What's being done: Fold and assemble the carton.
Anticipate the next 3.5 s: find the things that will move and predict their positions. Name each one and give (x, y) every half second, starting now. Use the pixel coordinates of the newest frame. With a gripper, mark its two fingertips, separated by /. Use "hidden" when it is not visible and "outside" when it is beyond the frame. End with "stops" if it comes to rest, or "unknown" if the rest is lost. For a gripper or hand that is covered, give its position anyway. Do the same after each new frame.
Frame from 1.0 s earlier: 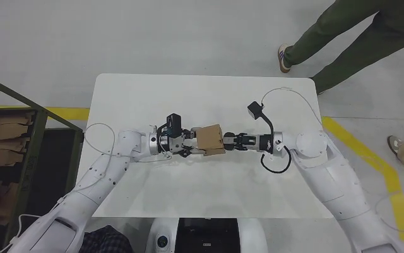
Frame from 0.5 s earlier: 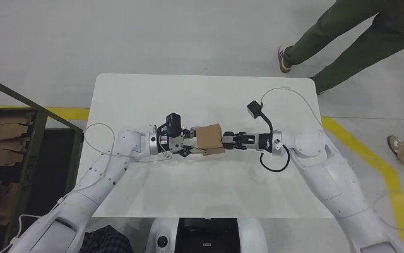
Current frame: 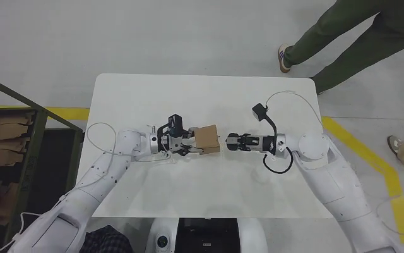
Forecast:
robot's left gripper: (200, 131)/(203, 150) (197, 130)/(201, 157) (187, 119)/(193, 155) (160, 93)/(174, 123) (149, 84)/(165, 112) stops
robot's right gripper: (225, 140)/(225, 140) (227, 141)/(227, 141) (241, 128)/(241, 128) (279, 101)/(279, 101) (289, 94)/(291, 98) stops

